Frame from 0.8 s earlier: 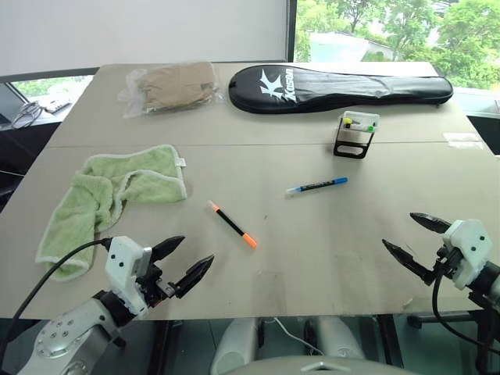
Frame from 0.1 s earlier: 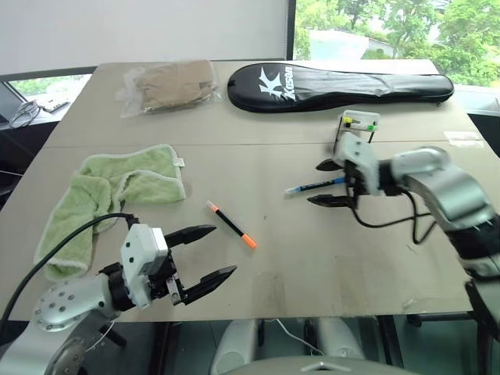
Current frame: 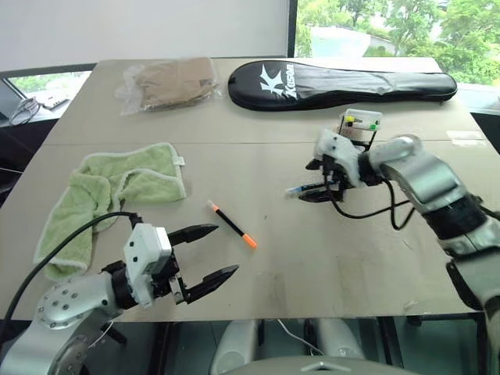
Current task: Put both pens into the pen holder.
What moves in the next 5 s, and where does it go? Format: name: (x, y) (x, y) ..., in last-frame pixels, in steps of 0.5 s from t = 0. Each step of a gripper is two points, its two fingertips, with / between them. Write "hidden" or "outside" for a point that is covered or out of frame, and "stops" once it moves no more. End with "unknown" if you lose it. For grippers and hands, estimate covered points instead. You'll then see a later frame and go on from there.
blue and black pen: (316, 185) (316, 185) (324, 183) (338, 126) (351, 77) (351, 78) (350, 91) (353, 105) (356, 119) (357, 125) (357, 125)
orange and black pen: (233, 225) (233, 225) (233, 225) (233, 225) (226, 227) (221, 228) (223, 228) (227, 226) (232, 225) (238, 220) (249, 210)
left gripper: (219, 227)/(239, 266) (217, 225)/(238, 264) (219, 218)/(242, 257) (230, 179)/(256, 215) (241, 162)/(266, 197) (243, 168)/(266, 204) (240, 176)/(263, 208) (234, 192)/(257, 211) (227, 208)/(251, 214) (230, 208)/(252, 210) (249, 195)/(259, 198)
right gripper: (305, 167)/(298, 198) (300, 176)/(295, 196) (306, 178)/(301, 187) (334, 107)/(329, 111) (356, 51)/(350, 53) (357, 55)/(350, 57) (353, 84)/(344, 92) (348, 135)/(340, 156) (343, 185)/(335, 220) (335, 198)/(325, 234) (317, 188)/(305, 212)

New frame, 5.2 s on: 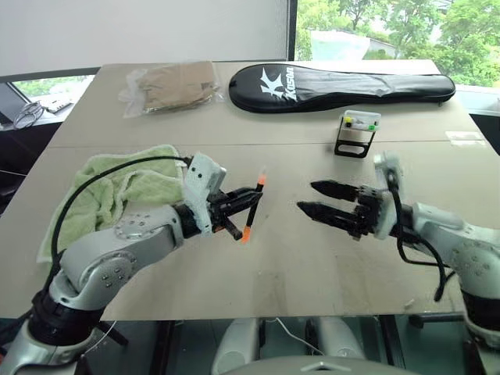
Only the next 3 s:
orange and black pen: (254, 206) (265, 199) (275, 191) (334, 142) (365, 108) (371, 107) (358, 127)
left gripper: (257, 189)/(262, 194) (262, 184)/(272, 197) (267, 178)/(282, 200) (254, 171)/(275, 194) (259, 164)/(281, 188) (259, 159)/(282, 185) (255, 157)/(279, 183)
right gripper: (310, 184)/(297, 203) (298, 178)/(289, 190) (287, 172)/(281, 177) (339, 127)/(335, 130) (372, 94)/(367, 97) (380, 92)/(370, 98) (369, 112)/(352, 121)

